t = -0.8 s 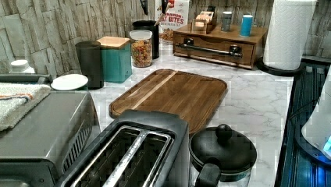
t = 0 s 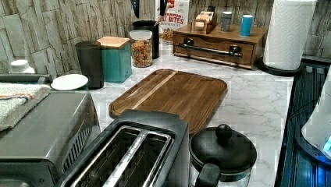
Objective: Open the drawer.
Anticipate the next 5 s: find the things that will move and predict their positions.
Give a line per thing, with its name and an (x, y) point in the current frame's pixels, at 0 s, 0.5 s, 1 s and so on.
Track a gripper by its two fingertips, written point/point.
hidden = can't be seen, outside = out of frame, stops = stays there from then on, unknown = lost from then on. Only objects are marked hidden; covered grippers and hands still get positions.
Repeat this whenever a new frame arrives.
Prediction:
robot gripper: (138, 18)/(161, 17) (161, 24)/(180, 24) (184, 31)/(200, 31) (192, 34)/(206, 31) (189, 33)/(204, 28) (191, 44)/(204, 35) (196, 56)/(206, 45) (198, 61)/(208, 50) (199, 64)/(208, 53) (197, 64)/(206, 53) (188, 69)/(199, 57)

